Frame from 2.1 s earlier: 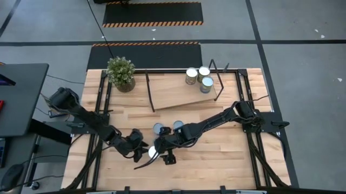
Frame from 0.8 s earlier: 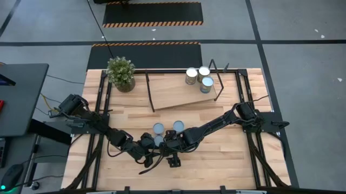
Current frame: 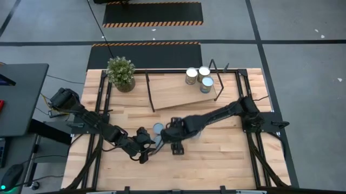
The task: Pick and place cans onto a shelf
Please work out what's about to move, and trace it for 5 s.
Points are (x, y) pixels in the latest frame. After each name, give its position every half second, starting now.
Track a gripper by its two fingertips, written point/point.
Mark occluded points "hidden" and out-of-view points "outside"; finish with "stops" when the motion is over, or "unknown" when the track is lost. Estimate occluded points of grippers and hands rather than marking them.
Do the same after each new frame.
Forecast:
tall can with yellow-green label: (169, 138) hidden (187, 96) (190, 93) (194, 90) (195, 88) stops
short can with green label: (179, 126) (185, 111) (187, 108) stops
robot's left gripper: (155, 143)/(157, 149) (156, 141)/(158, 147) (157, 139)/(158, 145) (158, 136)/(160, 141) (158, 136)/(160, 141) (158, 136)/(160, 141) (158, 136)/(160, 141) (158, 138)/(159, 143) (153, 135)/(155, 141) (148, 134)/(150, 140) (148, 132)/(150, 137)
robot's right gripper: (172, 144)/(172, 132) (178, 116)/(180, 104) (184, 98)/(188, 87) (187, 91)/(191, 82) (190, 94)/(195, 84) (190, 91)/(195, 79) (192, 89)/(196, 76) (189, 88)/(193, 75) (180, 104)/(184, 90) (184, 119)/(189, 106) (191, 133)/(196, 120)

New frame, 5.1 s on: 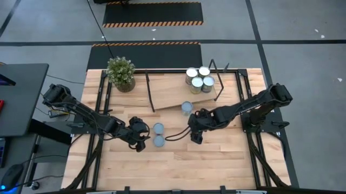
short can with pinkish label: (195, 133) (195, 133) (195, 133) (195, 127) (191, 110) (186, 98) (182, 92) (181, 91) (184, 91) (186, 91) (187, 90)
robot's right gripper: (191, 134)/(195, 121) (192, 139)/(195, 125) (193, 140)/(195, 127) (194, 134)/(195, 124) (192, 116)/(194, 105) (183, 99)/(186, 89) (181, 97)/(183, 87) (179, 94)/(180, 84) (185, 97)/(185, 86) (183, 96)/(183, 84) (189, 94)/(187, 82)

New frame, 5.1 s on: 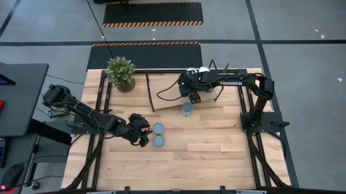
short can with grey lid: (158, 129) (158, 129) (162, 129) (167, 130) (171, 131) (171, 131) (171, 131) (170, 130) (170, 120) (170, 103) (172, 86)
robot's left gripper: (150, 126)/(153, 131) (148, 128)/(151, 133) (147, 126)/(149, 131) (161, 124)/(164, 128) (157, 125)/(159, 130) (147, 122)/(150, 127) (143, 119)/(145, 123) stops
robot's right gripper: (190, 94)/(187, 82) (172, 109)/(172, 96) (169, 128)/(169, 114) (174, 132)/(175, 118) (177, 137)/(174, 123) (175, 135)/(169, 122) (168, 137)/(161, 125) (174, 137)/(166, 127) (175, 136)/(168, 128) (171, 122)/(166, 112) (172, 89)/(171, 79)

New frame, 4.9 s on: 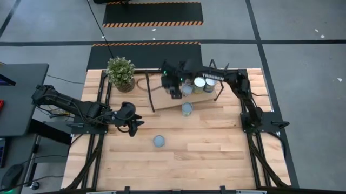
short can with grey lid: (170, 89) (176, 83) (180, 82) (179, 81) (180, 81) (181, 81) (181, 80) (181, 80) (181, 80) (184, 82) (184, 83)
robot's right gripper: (170, 94)/(169, 83) (177, 86)/(175, 77) (180, 86)/(179, 74) (170, 82)/(171, 71) (178, 82)/(179, 71) (173, 83)/(175, 72) (174, 78)/(179, 68) (178, 82)/(183, 73) (175, 73)/(181, 64) (182, 75)/(187, 65) (182, 71)/(186, 61)

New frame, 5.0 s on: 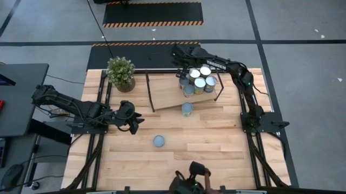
short can with green label: (187, 109) (187, 109) (187, 109) (187, 109) (187, 109) (187, 109) (187, 109) (187, 109) (186, 107) (183, 101) (179, 93)
robot's left gripper: (142, 115)/(145, 119) (142, 115)/(145, 119) (142, 115)/(145, 119) (142, 123)/(143, 127) (141, 125)/(142, 130) (140, 128)/(141, 133) (140, 127)/(142, 131) stops
robot's right gripper: (182, 71)/(186, 61) (178, 81)/(181, 70) (176, 76)/(181, 65) (170, 103)/(171, 91) (185, 118)/(184, 105) (183, 119)/(179, 106) (186, 116)/(181, 104) (191, 116)/(186, 105) (189, 114)/(187, 105) (180, 108)/(181, 98) (176, 98)/(178, 89)

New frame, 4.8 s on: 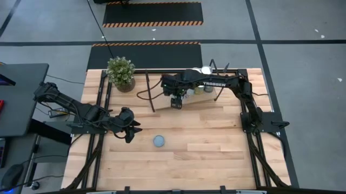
robot's right gripper: (175, 101)/(176, 91) (177, 96)/(180, 87) (176, 95)/(179, 85) (174, 91)/(179, 80) (183, 84)/(188, 74) (179, 88)/(181, 77) (178, 89)/(184, 80) (178, 86)/(188, 79) (178, 94)/(177, 82) (177, 94)/(175, 81) (180, 95)/(178, 84)

